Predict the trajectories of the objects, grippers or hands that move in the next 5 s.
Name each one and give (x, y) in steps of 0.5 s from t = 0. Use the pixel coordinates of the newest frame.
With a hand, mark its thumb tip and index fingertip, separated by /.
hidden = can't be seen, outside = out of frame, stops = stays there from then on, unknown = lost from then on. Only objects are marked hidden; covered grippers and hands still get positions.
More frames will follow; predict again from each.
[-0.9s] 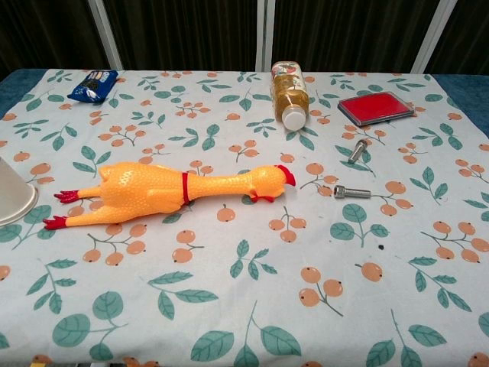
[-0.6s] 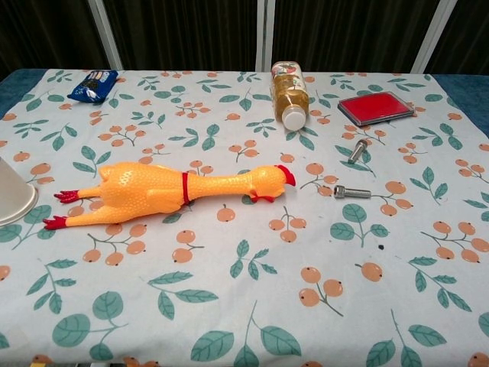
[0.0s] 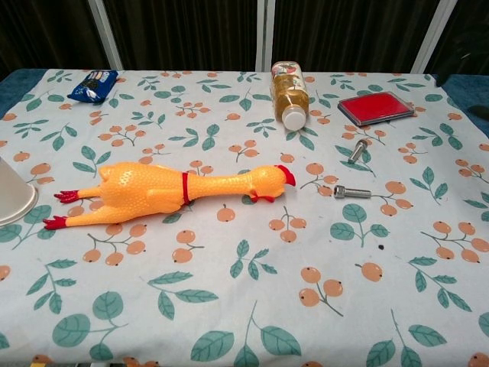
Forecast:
silver socket-head bolt: (358, 151) (358, 151) (358, 151) (359, 151) (359, 148) (351, 146) (350, 143) (352, 142) stops
five-fingered robot hand: (469, 109)/(438, 84) (370, 149)/(348, 135) (358, 162)/(339, 149) (357, 162)/(346, 153) (356, 155)/(350, 150) (350, 145)/(344, 139) (352, 139)/(344, 134) (356, 135)/(345, 130) (362, 127)/(347, 119) (381, 116)/(360, 96) (401, 138)/(377, 115)

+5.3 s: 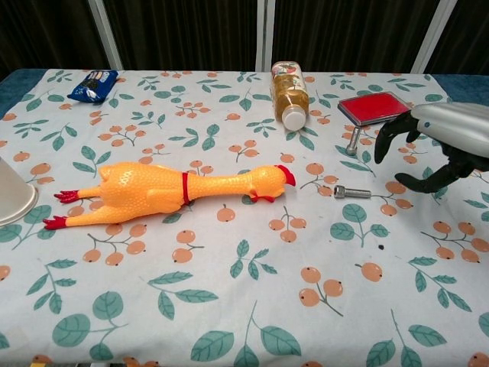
silver socket-head bolt: (352, 193) (352, 193) (353, 193) (355, 194) (353, 184) (346, 166) (339, 167) (339, 173) stops
five-fingered robot hand: (397, 177)/(378, 161) (368, 192)/(356, 180) (363, 197)/(354, 187) (364, 200)/(356, 190) (362, 185)/(353, 178) (355, 163)/(342, 159) (345, 162)/(332, 161) (347, 168)/(332, 166) (350, 168)/(323, 165) (355, 167)/(322, 163) (353, 153)/(313, 133)

